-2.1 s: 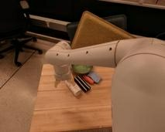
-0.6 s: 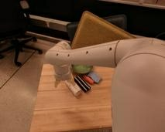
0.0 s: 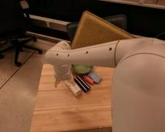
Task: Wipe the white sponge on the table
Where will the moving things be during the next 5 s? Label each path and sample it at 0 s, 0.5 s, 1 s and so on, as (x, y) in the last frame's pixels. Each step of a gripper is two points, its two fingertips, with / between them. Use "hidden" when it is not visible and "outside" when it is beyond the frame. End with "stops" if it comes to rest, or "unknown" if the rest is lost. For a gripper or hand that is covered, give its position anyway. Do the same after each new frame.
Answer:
robot's right gripper: (57, 87)/(73, 85) (58, 76)/(74, 74) (57, 74)/(73, 72) (67, 78)/(81, 74) (80, 71)/(94, 68) (81, 72)/(94, 69) (88, 73)/(100, 68) (96, 71)/(109, 67) (94, 72)/(107, 68) (93, 74)/(104, 70) (92, 76)/(103, 73)

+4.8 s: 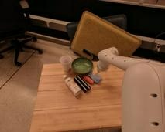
blue-grey sponge cloth: (95, 77) (95, 77) (94, 78) (94, 77) (94, 77) (93, 80) (96, 83) (101, 85) hidden hidden (96, 76)
robot's right gripper: (92, 75)/(103, 72) (93, 77)/(103, 74) (93, 78)/(102, 76) (95, 77)/(97, 76) (93, 77)/(95, 77) (91, 80)/(94, 79) (94, 83)/(96, 82) (102, 85)/(105, 84) (104, 81)/(107, 80) (99, 76)/(102, 75) (93, 76)/(96, 75)

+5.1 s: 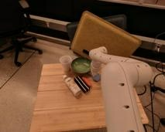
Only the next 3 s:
blue-grey sponge cloth: (96, 76) (98, 80) (100, 85) (98, 84) (96, 81) (93, 79) (91, 79)
robot's right gripper: (92, 77)/(95, 76) (89, 80)/(91, 79) (98, 85)/(100, 84) (103, 81)/(105, 80) (97, 78)/(100, 77) (90, 79)/(96, 77) (85, 80)/(98, 76)

